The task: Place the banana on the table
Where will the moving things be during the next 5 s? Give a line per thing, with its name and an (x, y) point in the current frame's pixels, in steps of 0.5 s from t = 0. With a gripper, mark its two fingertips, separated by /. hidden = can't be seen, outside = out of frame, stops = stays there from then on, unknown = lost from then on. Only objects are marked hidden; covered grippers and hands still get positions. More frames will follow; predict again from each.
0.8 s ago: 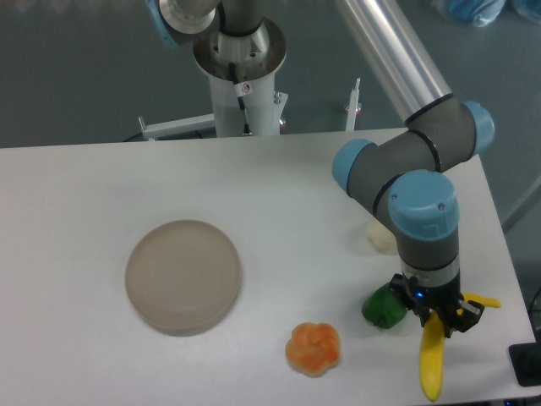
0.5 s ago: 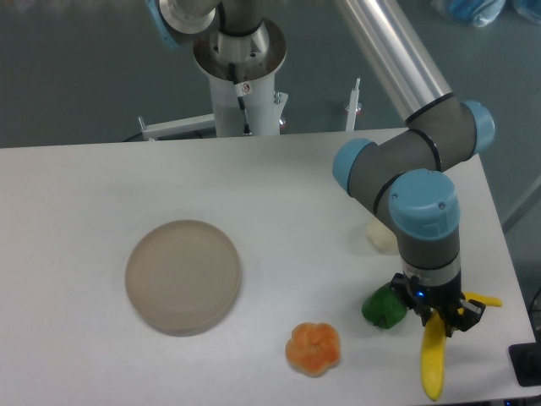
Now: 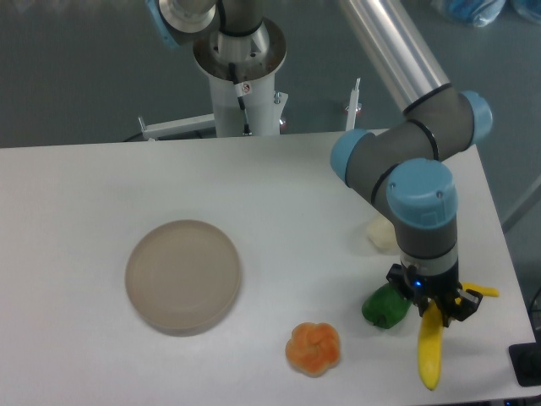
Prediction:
yellow banana: (442, 326) (413, 277) (380, 238) (343, 228) (314, 241) (310, 247) stops
gripper: (444, 323)/(430, 317) (415, 282)/(401, 277) (384, 228)/(372, 221) (344, 221)/(331, 218) (312, 237)/(300, 236) (309, 244)/(298, 242) stops

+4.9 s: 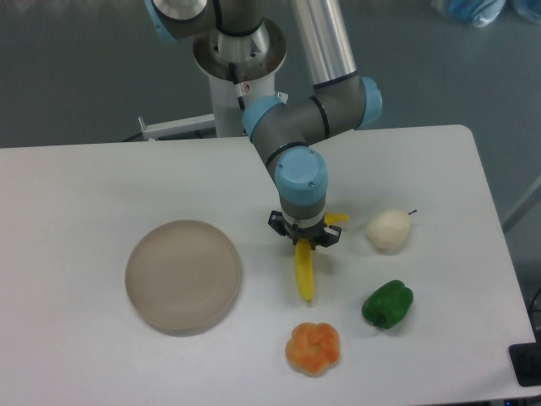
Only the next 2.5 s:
gripper: (313, 245)/(298, 241) (313, 245)/(296, 241) (321, 247)/(292, 239) (350, 254)/(305, 244) (413, 261)/(363, 249) (464, 250)/(416, 230)

